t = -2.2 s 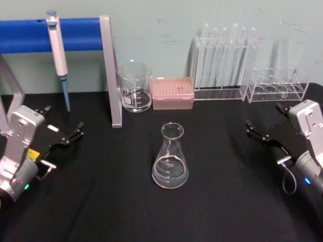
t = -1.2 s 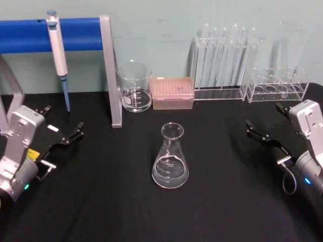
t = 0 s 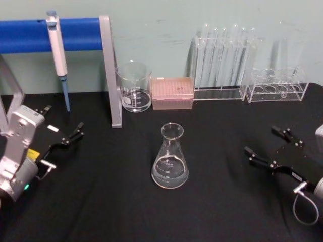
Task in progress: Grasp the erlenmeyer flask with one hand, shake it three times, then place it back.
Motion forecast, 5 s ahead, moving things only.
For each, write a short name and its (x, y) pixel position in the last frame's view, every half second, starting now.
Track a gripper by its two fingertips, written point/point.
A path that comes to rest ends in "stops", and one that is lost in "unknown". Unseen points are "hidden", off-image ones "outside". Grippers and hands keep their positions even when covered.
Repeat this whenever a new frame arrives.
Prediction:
robot's right gripper: (249, 151)/(274, 131) (224, 166)/(246, 142) (200, 170)/(219, 146) (181, 167)/(198, 142) (170, 162)/(187, 137) (164, 156)/(182, 131) (162, 151)/(180, 127) (160, 150)/(177, 127) (160, 151)/(177, 128) (160, 151)/(177, 127) (161, 148)/(175, 129)

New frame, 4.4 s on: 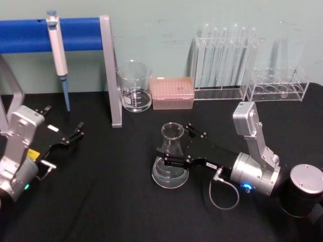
glass erlenmeyer flask: (171, 159) (171, 159) (171, 159) (171, 158) (193, 124) (206, 110) (175, 125) (160, 130) (206, 115) (216, 115) (150, 143)
robot's right gripper: (160, 151)/(177, 128) (161, 149)/(176, 129) (164, 144)/(172, 133) (165, 143)/(173, 133) (185, 103)/(196, 95) (209, 88)/(223, 82) (170, 103)/(182, 93) (139, 123)/(149, 110) (211, 90)/(224, 83) (214, 93)/(227, 85) (143, 126)/(153, 114)

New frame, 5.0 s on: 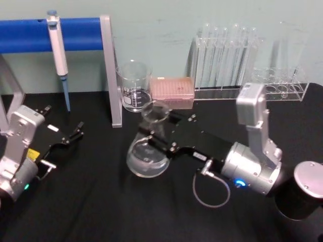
glass erlenmeyer flask: (150, 143) (164, 127) (237, 103) (190, 123) (153, 139) (182, 123) (226, 107) (196, 117) (167, 130) (170, 132) (170, 137)
robot's right gripper: (143, 126)/(153, 114) (159, 109)/(170, 98) (236, 84)/(250, 77) (199, 95)/(212, 86) (143, 123)/(153, 111) (180, 102)/(192, 92) (233, 86)/(246, 79) (190, 99)/(201, 91) (160, 113)/(170, 103) (162, 114)/(172, 104) (166, 119)/(176, 109)

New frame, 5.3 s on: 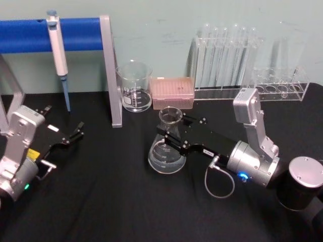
glass erlenmeyer flask: (168, 143) (165, 152) (164, 156) stops
robot's right gripper: (162, 128)/(171, 117) (158, 137)/(166, 127) (157, 142)/(165, 131) (158, 142)/(166, 131) (158, 142)/(167, 132) (156, 145)/(168, 130) (154, 149)/(172, 126) (155, 149)/(174, 126) (178, 153)/(197, 131) (212, 113)/(238, 99) (226, 97)/(257, 92)

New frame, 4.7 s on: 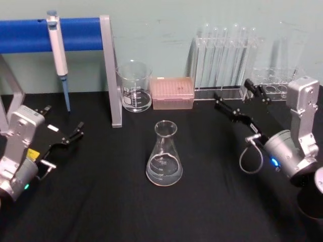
robot's right gripper: (219, 94)/(248, 83) (228, 108)/(258, 104) (225, 126)/(254, 121) stops

